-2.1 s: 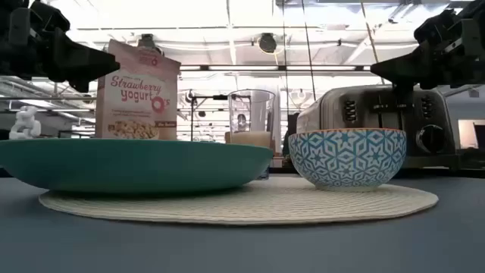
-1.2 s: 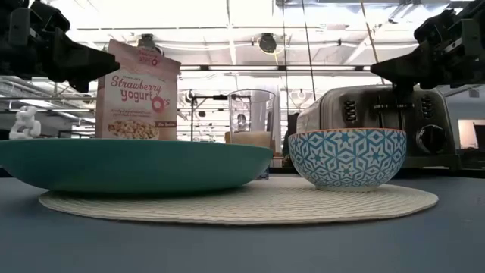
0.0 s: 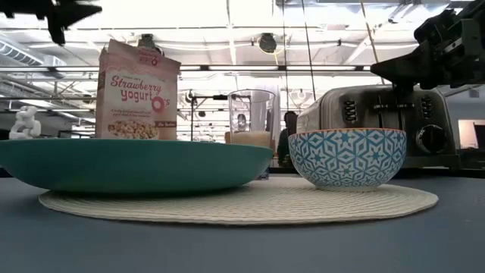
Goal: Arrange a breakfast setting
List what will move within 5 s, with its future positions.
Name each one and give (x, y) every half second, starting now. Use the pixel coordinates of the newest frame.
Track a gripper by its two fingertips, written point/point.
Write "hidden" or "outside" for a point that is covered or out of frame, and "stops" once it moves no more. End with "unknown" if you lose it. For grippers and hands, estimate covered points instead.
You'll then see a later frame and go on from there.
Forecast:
robot's left gripper: (105, 7)/outside outside outside (128, 5)/(134, 4) (133, 54)/(138, 53) (135, 49)/(142, 48) (132, 40)/(137, 37) (129, 52)/(134, 50) (132, 69)/(137, 68) (131, 71)/(134, 70) (130, 71)/(133, 70)

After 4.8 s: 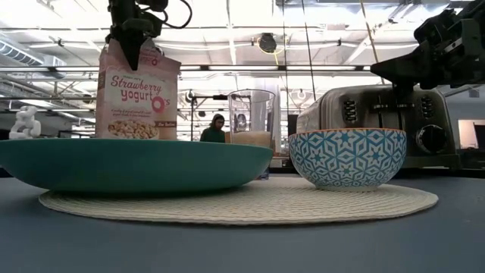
pink cereal box: (137, 112) (137, 112) (138, 112) (139, 112) (139, 112) (139, 111) (144, 98) (160, 62) (173, 31) (173, 25) (181, 16)
robot's left gripper: (131, 71)/(134, 70) (126, 71)/(130, 70) (128, 70)/(128, 70) (128, 70)/(128, 70) (128, 70)/(128, 70) (128, 70)/(128, 70) (132, 55)/(132, 55) (147, 19)/(147, 19) outside outside outside
robot's right gripper: (368, 89)/(368, 89) (368, 89)/(368, 89) (368, 89)/(368, 89) (368, 89)/(368, 89) (368, 89)/(368, 89) (368, 89)/(368, 89) (368, 89)/(368, 89) (368, 81)/(367, 81) (369, 58)/(363, 70) (375, 25)/(364, 51) (345, 16)/(343, 38)

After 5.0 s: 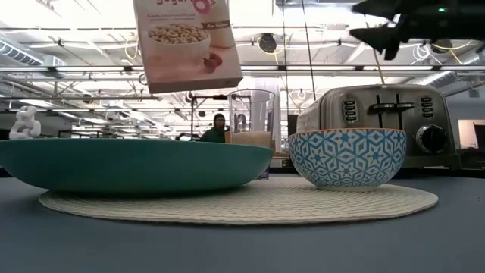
pink cereal box: (181, 17) (184, 11) (187, 8) (189, 7) (193, 5) (205, 2) (220, 0) (226, 0) (229, 0) (233, 0) (236, 0)
robot's right gripper: (348, 16)/(346, 38) (304, 25)/(308, 42) (276, 36)/(279, 51) (268, 36)/(272, 50) (267, 33)/(272, 52) (272, 21)/(268, 47) (279, 12)/(267, 43) (277, 12)/(265, 42) (274, 11)/(263, 41) (273, 15)/(264, 37) (271, 21)/(266, 36)

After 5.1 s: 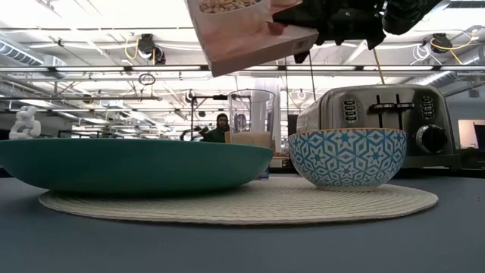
robot's left gripper: outside outside outside outside (168, 1)/outside (169, 20)/(168, 11) (169, 31)/(167, 14) (172, 27)/(168, 6) (201, 14)/outside (215, 18)/outside (241, 5)/outside
robot's right gripper: (271, 21)/(266, 36) (271, 20)/(266, 35) (269, 11)/(265, 25) outside/(267, 7) outside outside outside outside outside outside outside

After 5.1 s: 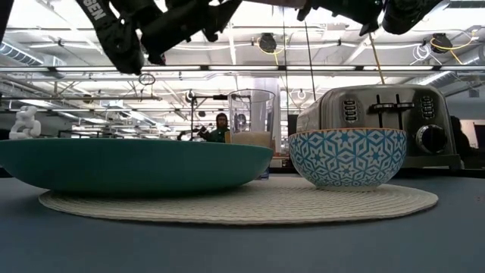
robot's right gripper: outside outside outside outside outside outside outside outside outside/(270, 2) outside/(284, 9) outside/(296, 13)

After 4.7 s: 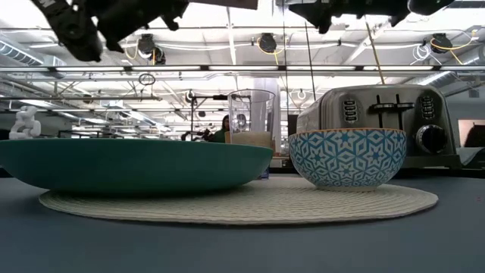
pink cereal box: hidden hidden (201, 0) (203, 0) (204, 6) (201, 19) (195, 25) (185, 27) (182, 20) (191, 23) (197, 36)
robot's left gripper: outside outside outside (153, 22)/outside (142, 42)/(124, 12) (134, 49)/(119, 21) (126, 44)/(112, 14) (118, 39)/(104, 7) (117, 42)/(103, 8) (126, 28)/outside (135, 27)/outside
robot's right gripper: outside/(289, 11) outside/(298, 19) (304, 5)/(299, 27) stops

